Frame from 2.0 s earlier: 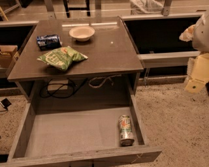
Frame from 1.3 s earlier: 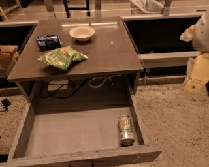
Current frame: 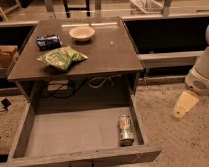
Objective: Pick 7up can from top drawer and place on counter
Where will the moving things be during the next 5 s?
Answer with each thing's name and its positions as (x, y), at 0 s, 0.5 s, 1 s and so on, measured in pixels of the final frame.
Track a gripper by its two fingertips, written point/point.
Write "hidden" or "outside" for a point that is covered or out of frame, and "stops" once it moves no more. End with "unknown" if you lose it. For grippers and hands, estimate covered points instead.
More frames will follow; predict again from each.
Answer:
robot gripper with yellow fingers: (175, 119)/(196, 77) (161, 113)/(191, 86) (147, 107)/(186, 96) (141, 112)/(182, 97) (129, 126)/(178, 102) (121, 132)/(170, 113) (118, 129)/(170, 113) (108, 126)/(159, 116) (98, 128)/(149, 122) (92, 131)/(141, 128) (91, 132)/(138, 129)

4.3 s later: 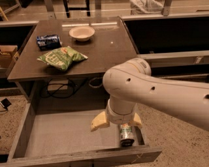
7up can: (126, 130) (126, 130) (126, 130) (126, 130) (126, 130) (126, 130) (126, 130) (116, 130) (113, 130) (119, 118) (125, 107)
robot gripper with yellow fingers: (92, 131)/(141, 128) (91, 131)/(139, 128) (91, 132)/(136, 129) (91, 132)/(135, 129) (93, 132)/(136, 130) (94, 135)/(136, 132) (94, 137)/(135, 133) (100, 137)/(127, 134) (103, 137)/(124, 134) (109, 126)/(129, 124) (115, 115)/(133, 113)

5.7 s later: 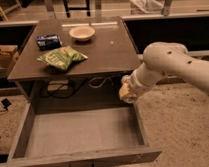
7up can: (129, 89) (129, 88) (129, 83) (130, 81) (130, 61) (127, 34) (120, 12) (111, 23) (106, 29) (104, 33) (103, 37)
robot gripper with yellow fingers: (121, 98)/(137, 96) (120, 97)/(137, 94) (120, 92)/(138, 89) (121, 89)/(139, 87) (121, 71)/(140, 68) (118, 45)/(139, 42) (110, 23)/(132, 19) (101, 30)/(120, 28) (97, 35)/(115, 34) (95, 38)/(114, 38) (93, 41)/(112, 41)

